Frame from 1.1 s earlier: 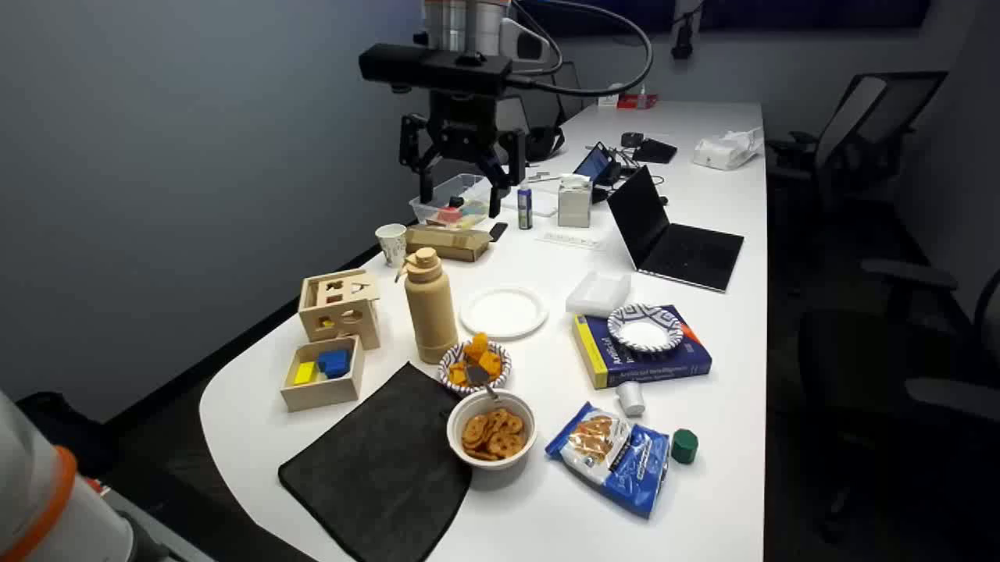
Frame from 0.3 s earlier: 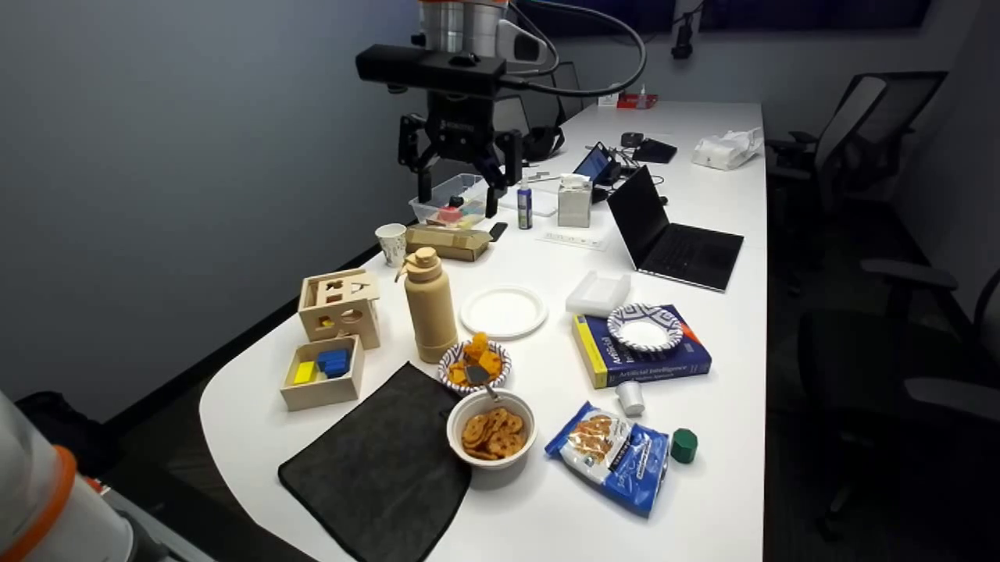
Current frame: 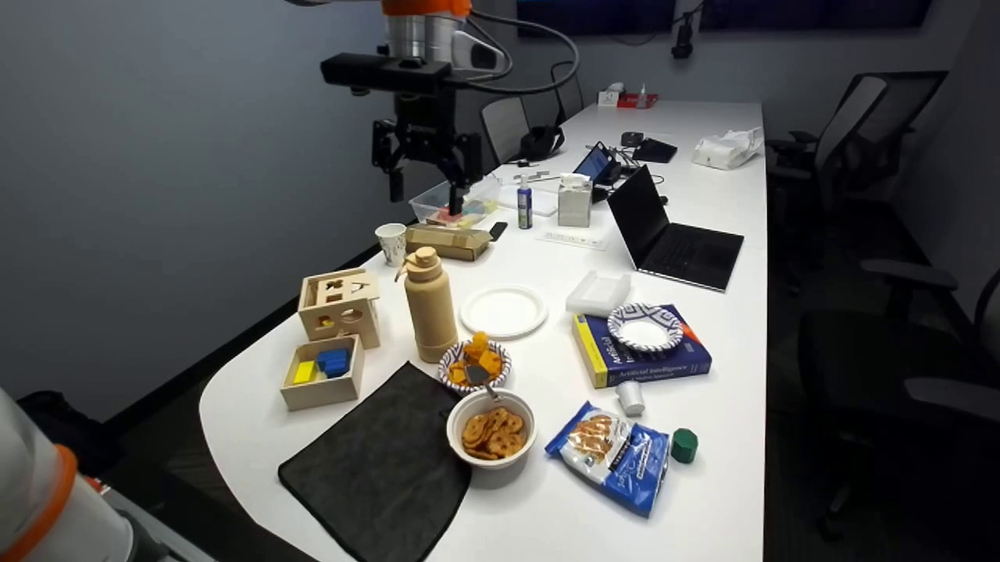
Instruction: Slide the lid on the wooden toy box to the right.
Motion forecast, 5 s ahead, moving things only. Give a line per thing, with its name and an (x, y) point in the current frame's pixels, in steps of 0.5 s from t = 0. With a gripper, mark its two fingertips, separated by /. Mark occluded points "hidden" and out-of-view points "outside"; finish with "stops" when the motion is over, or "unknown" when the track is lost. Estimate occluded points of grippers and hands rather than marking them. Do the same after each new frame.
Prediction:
gripper: (455, 216)/(401, 205) (341, 210)/(307, 200) (326, 229)/(304, 214) (320, 255)/(304, 238) (321, 257)/(306, 240) (320, 277)/(309, 262) (325, 285)/(319, 270) (335, 289)/(331, 276) (334, 293)/(333, 283) stops

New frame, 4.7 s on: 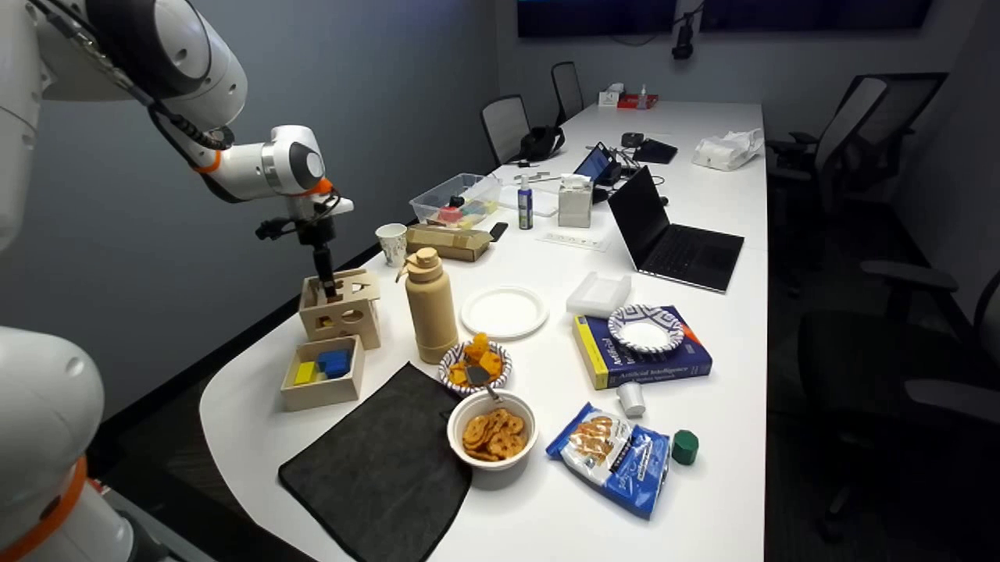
wooden lid with shape cutouts: (345, 289) (347, 289) (351, 288) (359, 287) (367, 288) (372, 289) (378, 290) (386, 292) (392, 293) stops
wooden shape sorter box: (339, 311) (340, 311) (342, 311) (348, 311) (356, 311) (359, 313) (363, 314) (367, 315) stops
gripper: (334, 295)/(333, 287) (334, 294)/(334, 286) (336, 293)/(337, 285) (343, 293)/(346, 284) (350, 293)/(356, 284) (354, 294)/(363, 286) (358, 295)/(370, 288) (366, 295)/(378, 288) (373, 295)/(385, 289) stops

